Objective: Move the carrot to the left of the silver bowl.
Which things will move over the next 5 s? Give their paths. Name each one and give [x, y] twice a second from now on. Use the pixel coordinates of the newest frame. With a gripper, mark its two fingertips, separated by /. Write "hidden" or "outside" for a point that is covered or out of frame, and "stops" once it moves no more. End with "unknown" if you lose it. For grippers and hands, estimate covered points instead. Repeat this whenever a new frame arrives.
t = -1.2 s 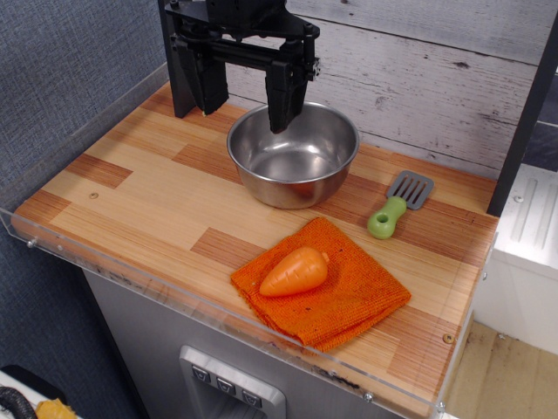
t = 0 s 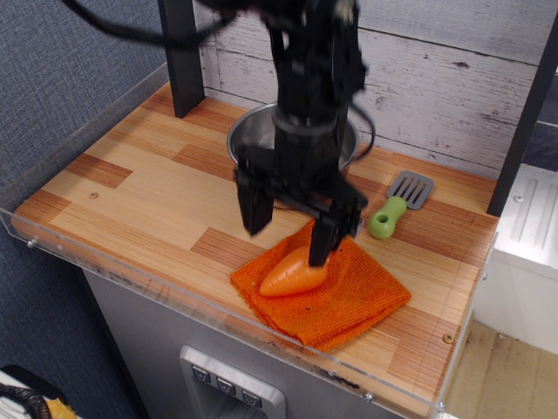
orange toy carrot: [296, 272] [292, 272] [270, 218] [217, 131] [187, 80] [194, 99] [187, 125] [190, 132] [185, 136] [170, 135] [160, 134]
black robot gripper: [255, 232]/[318, 264] [269, 266]/[320, 294] [251, 220]/[303, 240] [201, 135]/[249, 148] [170, 89]/[215, 96] [175, 105]/[218, 115] [169, 130]/[211, 139] [165, 133]/[213, 140] [152, 106]/[207, 111] [139, 56]/[201, 58] [170, 85]/[238, 98]

